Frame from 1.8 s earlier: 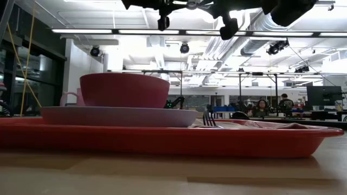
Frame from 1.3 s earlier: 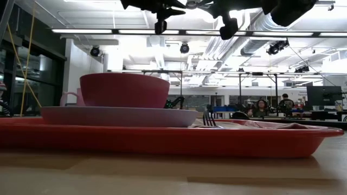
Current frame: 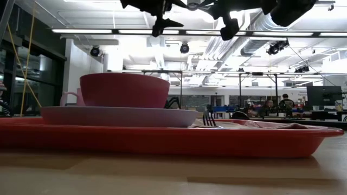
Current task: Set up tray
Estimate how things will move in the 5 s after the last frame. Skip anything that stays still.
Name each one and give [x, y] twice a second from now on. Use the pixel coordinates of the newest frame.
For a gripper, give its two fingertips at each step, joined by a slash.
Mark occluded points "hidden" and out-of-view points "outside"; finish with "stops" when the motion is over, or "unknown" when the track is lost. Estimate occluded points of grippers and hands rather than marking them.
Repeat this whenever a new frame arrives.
metal spoon: [198, 7] [200, 9] [197, 7] [195, 5] [190, 4] [196, 69] hidden hidden hidden hidden hidden
robot's left gripper: [182, 27]/[186, 8] [186, 18]/outside [186, 19]/outside [189, 17]/outside [192, 13]/outside [193, 5]/outside [176, 3]/[176, 2] [173, 13]/[173, 11] [169, 21]/[169, 18] [166, 26]/[167, 23] [155, 3]/[156, 0]
robot's right gripper: [199, 5]/[199, 5] [199, 8]/[199, 8] [198, 7]/[198, 7] [197, 6]/[197, 6] outside [190, 1]/[190, 1] [190, 7]/[190, 7] [188, 9]/[188, 9] [189, 14]/[189, 14] [184, 29]/[184, 29] [181, 42]/[181, 42]

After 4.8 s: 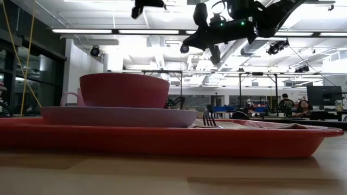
robot's left gripper: [163, 10]/[164, 7] [142, 2]/outside [122, 3]/outside [113, 15]/[113, 11] [112, 31]/[112, 27] [111, 45]/[111, 42] [110, 48]/[110, 44] stops
robot's right gripper: [183, 41]/[183, 41] [177, 42]/[179, 45] [174, 35]/[178, 42] [163, 58]/[169, 64] [172, 82]/[179, 86] [180, 102]/[187, 104] [182, 119]/[190, 120] [180, 119]/[187, 120] [179, 126]/[186, 126] [182, 126]/[185, 126] [184, 127]/[184, 127]

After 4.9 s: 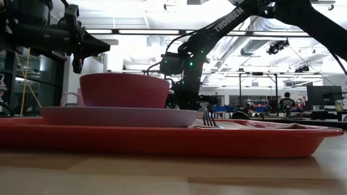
metal spoon: hidden hidden [193, 101] [198, 97] [203, 92] [203, 86] [207, 93] [209, 106] [209, 117] [207, 120] [205, 120]
robot's left gripper: [110, 49]/[110, 46] [110, 50]/[110, 47] [110, 51]/[110, 48] [110, 49]/[110, 46] [109, 46]/[108, 42] [105, 42]/[104, 38] [103, 39]/[101, 34] [102, 38]/[100, 34] [102, 38]/[100, 34] [101, 37]/[99, 33] [99, 35]/[97, 30]
robot's right gripper: [184, 126]/[184, 126] [182, 120]/[182, 120] [186, 106]/[186, 106] [193, 105]/[193, 105] [200, 102]/[200, 102] [202, 94]/[202, 94] [204, 103]/[205, 103] [207, 114]/[207, 114] [215, 113]/[216, 113] [213, 117]/[214, 117] [206, 108]/[207, 108]

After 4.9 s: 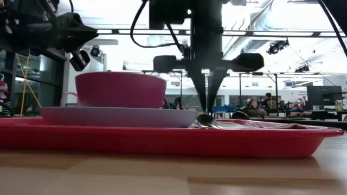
metal fork: [211, 124] [211, 124] [211, 124] [210, 124] [209, 125] [209, 125] [209, 125] [209, 125] [209, 125] [209, 125] [204, 125]
robot's right gripper: [208, 112]/[208, 112] [220, 109]/[221, 109] [213, 126]/[214, 126] [212, 127]/[213, 127] [208, 126]/[208, 126] [210, 115]/[211, 115] [208, 114]/[208, 114] [206, 119]/[206, 120] [208, 120]/[208, 120] [207, 120]/[207, 120] [204, 127]/[204, 127]

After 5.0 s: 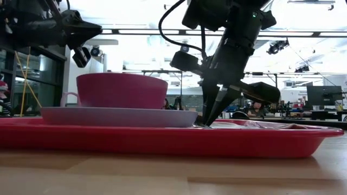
metal spoon: [200, 121] [200, 121] [200, 121] [201, 121] [202, 121] [205, 121] [209, 121] [211, 121] [207, 121] [204, 121] [207, 121]
metal fork: [204, 125] [205, 125] [206, 125] [206, 125] [206, 125] [209, 125] [213, 125] [216, 125] [212, 125] [209, 125] [213, 125]
robot's right gripper: [204, 127]/[204, 127] [200, 120]/[200, 120] [206, 123]/[207, 123] [205, 122]/[205, 122] [206, 125]/[206, 125] [217, 129]/[217, 129] [224, 131]/[224, 131] [221, 130]/[221, 130] [213, 126]/[213, 126] [209, 125]/[209, 125] [216, 126]/[216, 126]

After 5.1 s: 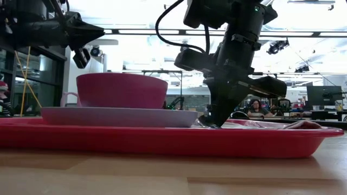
metal spoon: [208, 121] [217, 121] [218, 122] [218, 122] [218, 122] [218, 122] [213, 122] [208, 121] stops
metal fork: [214, 125] [229, 124] [232, 123] [233, 123] [233, 123] [232, 123] [230, 123] [227, 123] [227, 123] [226, 123] [224, 123]
robot's right gripper: [216, 126]/[216, 126] [227, 124]/[227, 124] [226, 111]/[226, 111] [224, 99]/[224, 99] [228, 112]/[228, 112] [230, 118]/[230, 118] [224, 123]/[224, 123] [217, 122]/[217, 122] [235, 109]/[235, 109] [238, 122]/[238, 122] [234, 129]/[234, 129]

